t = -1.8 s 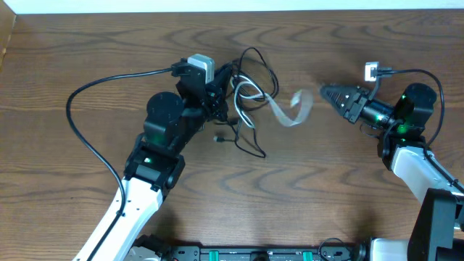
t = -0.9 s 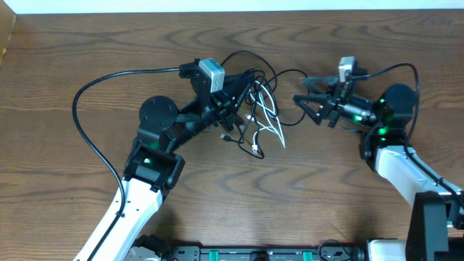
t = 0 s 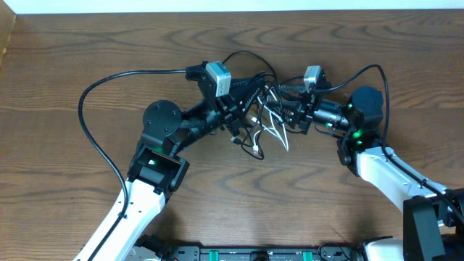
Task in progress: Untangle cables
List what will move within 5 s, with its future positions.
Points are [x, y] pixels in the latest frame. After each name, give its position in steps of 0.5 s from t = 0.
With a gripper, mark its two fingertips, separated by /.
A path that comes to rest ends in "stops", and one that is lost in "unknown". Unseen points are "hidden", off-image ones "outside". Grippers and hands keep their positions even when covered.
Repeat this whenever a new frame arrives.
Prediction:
white cable: [270, 122] [273, 120] [279, 120] [285, 120] [262, 119] [232, 119] [202, 115] [177, 107] stops
thin black cable: [265, 98] [265, 98] [263, 96] [261, 95] [251, 95] [238, 96] [224, 97] [209, 98] stops
black USB cable: [252, 122] [251, 122] [232, 121] [214, 120] [193, 123] [172, 127] [157, 130] [150, 133] [144, 139] [138, 142] [134, 144]
robot's left gripper: [264, 79]/[265, 80] [263, 79]/[264, 80] [219, 89]/[220, 89] [168, 98]/[169, 98] [128, 101]/[129, 101] [95, 111]/[96, 111] [70, 123]/[71, 122] [93, 116]/[106, 108] [120, 118]/[137, 110] [152, 111]/[170, 110] [173, 109]/[189, 110]
robot's right gripper: [268, 103]/[273, 91] [273, 96]/[273, 96] [317, 88]/[317, 88] [324, 93]/[324, 93] [325, 93]/[325, 93] [326, 93]/[326, 93] [334, 92]/[334, 92] [328, 95]/[330, 89] [310, 92]/[317, 83] [306, 91]/[314, 80] [306, 91]/[314, 80]

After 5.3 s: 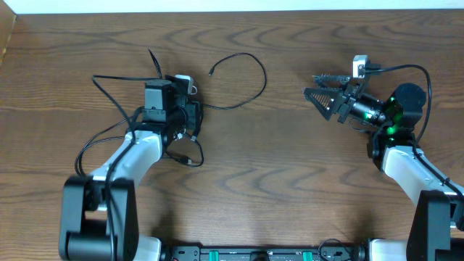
white cable: [176, 107] [184, 104] [191, 101] [198, 99] [202, 102] [205, 105] [212, 106] [225, 112] [235, 116] [243, 110] [266, 102]
thin black cable: [206, 97] [208, 98] [210, 98] [214, 99] [223, 102] [233, 105] [236, 105] [240, 106] [242, 106] [244, 106] [256, 102]
black USB cable: [134, 144] [138, 143] [141, 143] [146, 142] [157, 144] [168, 146] [173, 146] [183, 149] [190, 151] [192, 151] [209, 148]
robot's left gripper: [184, 104]/[200, 107] [184, 103]/[198, 105] [216, 108]/[218, 109] [233, 76]/[234, 77] [228, 66]/[229, 67] [220, 62]/[221, 63] [228, 67]/[229, 69] [264, 91]/[264, 93] [278, 88]/[279, 89] [280, 86]/[280, 88] [274, 94]/[283, 105]
robot's right gripper: [306, 91]/[315, 80] [306, 91]/[315, 80] [307, 90]/[314, 80] [307, 90]/[314, 81] [304, 91]/[313, 81] [275, 112]/[284, 89] [238, 133]/[250, 99] [229, 134]/[242, 98] [227, 124]/[230, 114] [228, 116]/[228, 116] [255, 83]/[255, 83]

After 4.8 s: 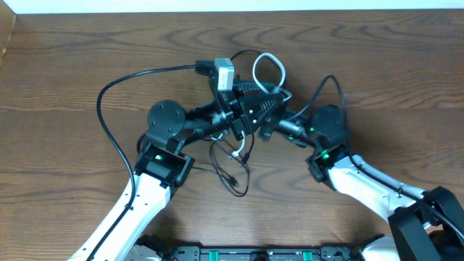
white cable: [252, 104] [286, 99] [297, 96] [298, 96] [299, 96] [300, 96] [300, 96] [300, 96] [300, 96] [293, 93] [279, 92]
thin black cable: [246, 106] [270, 96] [278, 105] [282, 107] [285, 109] [287, 110] [287, 110] [287, 110] [287, 109] [280, 105] [265, 100]
black USB cable: [196, 151] [228, 144] [239, 149] [240, 150] [241, 151] [241, 151] [241, 151] [241, 151] [240, 150] [236, 146] [218, 138]
robot's left gripper: [276, 86]/[284, 97] [267, 93]/[280, 109] [245, 85]/[264, 96] [254, 97]/[271, 106] [262, 102]/[274, 110] [262, 117]/[274, 125] [258, 124]/[273, 133] [258, 117]/[278, 131] [267, 115]/[287, 130] [262, 107]/[264, 108] [207, 107]/[208, 107]
robot's right gripper: [236, 100]/[236, 100] [274, 68]/[274, 68] [285, 63]/[285, 63] stops

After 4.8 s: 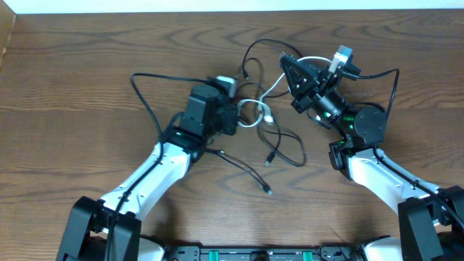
white cable: [283, 92] [272, 92] [262, 91] [254, 91] [257, 94] [267, 102] [277, 111] stops
thin black cable: [273, 102] [253, 97] [233, 92] [215, 89] [205, 89] [218, 86] [231, 82] stops
black USB cable: [231, 141] [199, 134] [167, 126] [140, 120] [133, 123] [155, 126] [177, 129] stops
robot's left gripper: [233, 106]/[234, 106] [182, 109]/[184, 109] [151, 112]/[152, 111] [110, 123]/[111, 123] [103, 126]/[104, 125] [110, 124]/[111, 124] [179, 116]/[180, 116] [163, 112]/[188, 113] [176, 109]/[203, 111] [170, 128]/[197, 128] [191, 127]/[218, 141]
robot's right gripper: [283, 59]/[283, 59] [292, 57]/[292, 57] [300, 59]/[300, 59] [307, 61]/[307, 61] [312, 63]/[312, 63] [325, 66]/[327, 66] stops

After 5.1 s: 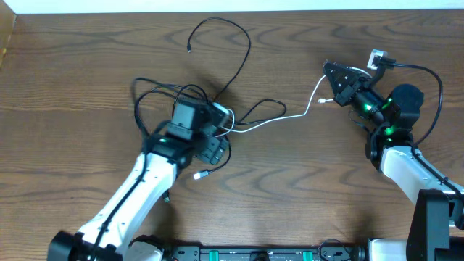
white cable: [280, 111] [280, 111] [281, 104] [282, 96] [283, 88] [278, 82] [262, 85] [243, 94] [243, 109] [253, 116] [274, 88]
thin black cable: [233, 83] [233, 83] [235, 80] [237, 78] [239, 78] [241, 83] [242, 87] stops
black USB cable: [178, 129] [178, 129] [180, 129] [182, 129] [186, 130] [192, 133] [194, 135] stops
robot's left gripper: [200, 127]/[224, 145] [218, 118]/[235, 145] [229, 119]/[240, 142] [235, 127]/[236, 128] [235, 94]/[236, 95] [226, 79]/[228, 80] [220, 77]/[221, 78] [219, 70]/[221, 71] [232, 77]/[233, 78] [242, 84]/[244, 86] [232, 75]/[262, 109]
robot's right gripper: [326, 66]/[326, 66] [326, 66]/[326, 66] [326, 66]/[326, 66] [326, 66]/[326, 66] [321, 66]/[331, 66] [313, 67]/[329, 65] [305, 68]/[320, 63] [304, 68]/[320, 62] [272, 112]/[281, 75] [259, 112]/[262, 95] [281, 72]/[281, 72]

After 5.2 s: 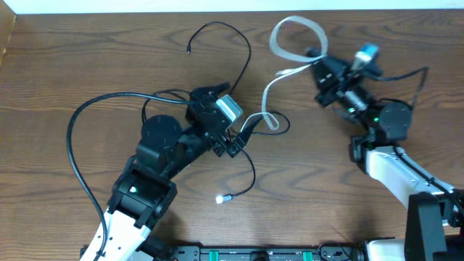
white cable: [286, 69] [384, 49] [395, 59] [375, 54] [325, 48] [285, 50] [254, 51] [246, 53] [256, 47] [251, 37] [260, 26]
thin black cable: [242, 88] [251, 86] [267, 82] stops
robot's left gripper: [233, 84]/[261, 118] [235, 106]/[259, 134] [237, 118]/[260, 141] [239, 115]/[264, 133] stops
robot's right gripper: [311, 53]/[311, 53] [431, 21]/[431, 21] outside [420, 17]/[420, 17] outside [290, 14]/[290, 14] [251, 18]/[251, 18] [244, 15]/[244, 15] outside outside outside

